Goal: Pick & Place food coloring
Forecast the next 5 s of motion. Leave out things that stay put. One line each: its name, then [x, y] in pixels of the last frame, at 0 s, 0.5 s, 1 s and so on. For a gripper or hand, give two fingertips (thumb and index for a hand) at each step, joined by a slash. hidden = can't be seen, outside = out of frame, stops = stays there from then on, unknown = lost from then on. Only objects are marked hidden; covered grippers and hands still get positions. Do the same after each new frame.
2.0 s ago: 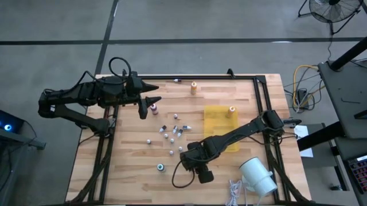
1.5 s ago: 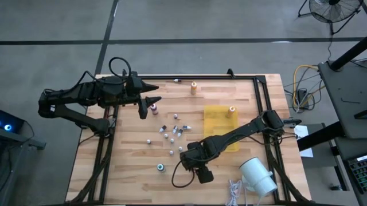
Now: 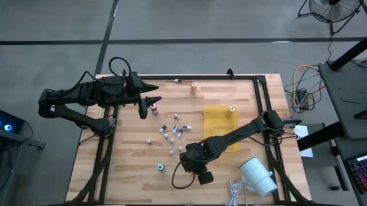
robot's right gripper: [195, 172]/[193, 168] [197, 163]/[196, 159] [199, 131]/[199, 127] [210, 115]/[211, 111] [216, 110]/[217, 107] [217, 109]/[218, 106] [220, 110]/[221, 107] [220, 110]/[222, 107] [220, 108]/[222, 106] stops

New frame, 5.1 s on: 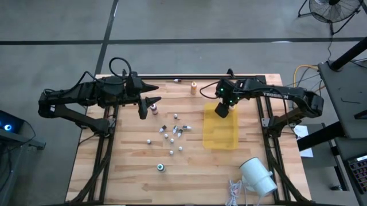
robot's right gripper: [219, 108]/[222, 103] [213, 98]/[216, 93] [208, 88]/[211, 82] [208, 82]/[212, 77] [206, 80]/[210, 75] [196, 76]/[199, 71] [194, 80]/[197, 74] [192, 84]/[196, 77] [192, 87]/[196, 80] stops

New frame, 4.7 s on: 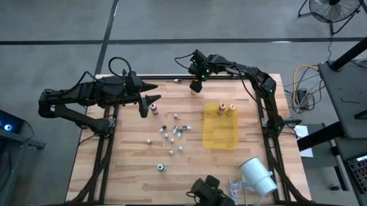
orange food coloring bottle: [194, 88] [194, 88] [194, 88] [196, 82] [201, 85] [209, 93] [212, 101] [211, 104] [211, 106] stops
robot's right gripper: [193, 87]/[196, 81] [194, 85]/[195, 82] [194, 85]/[196, 83] [195, 78]/[197, 75] [200, 82]/[200, 79] [210, 91]/[211, 87] [212, 99]/[213, 96] [211, 103]/[212, 100] [211, 105]/[212, 102] stops

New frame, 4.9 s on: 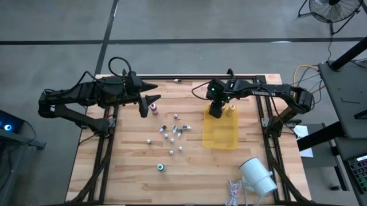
hand on the left: outside outside outside outside outside outside [213, 21]/[216, 25] [284, 70]/[287, 75] [355, 120]/[358, 125] [327, 95]/[329, 100] [325, 78]/[328, 84]
robot's left gripper: [159, 87]/[162, 95] [159, 87]/[162, 95] [159, 87]/[162, 95] [159, 87]/[162, 95] [159, 92]/[161, 96] [159, 96]/[159, 96] [156, 100]/[156, 100] [155, 96]/[157, 100] [152, 94]/[156, 101] [148, 94]/[152, 100] [150, 96]/[154, 103]

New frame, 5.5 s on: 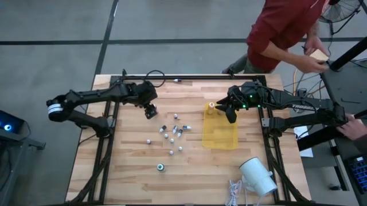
dark magenta food coloring bottle: [154, 109] hidden hidden hidden hidden [178, 100] [188, 105] [195, 108] [200, 112] [205, 115] [206, 111]
hand on the left: [322, 61]/[328, 68] [321, 57]/[325, 62] [325, 63]/[329, 67] [340, 80]/[343, 85] [355, 97]/[358, 103] [342, 88]/[342, 95] [308, 60]/[306, 66] outside outside outside outside
hand on the right: [319, 52]/[328, 55] [323, 48]/[333, 51] [319, 55]/[329, 55] outside outside outside [334, 11]/[342, 13] outside outside outside outside
robot's left gripper: [151, 101]/[154, 108] [151, 104]/[155, 110] [152, 105]/[155, 109] [153, 106]/[154, 109] [163, 97]/[164, 99] [176, 96]/[177, 99] [187, 97]/[187, 100] [195, 107]/[195, 110] [203, 116]/[203, 120] [204, 112]/[204, 115] [203, 102]/[204, 106]
robot's right gripper: [215, 107]/[216, 104] [215, 107]/[216, 104] [215, 107]/[216, 104] [215, 107]/[216, 104] [215, 106]/[217, 103] [215, 106]/[217, 103] [220, 106]/[222, 103] [232, 98]/[233, 95] stops

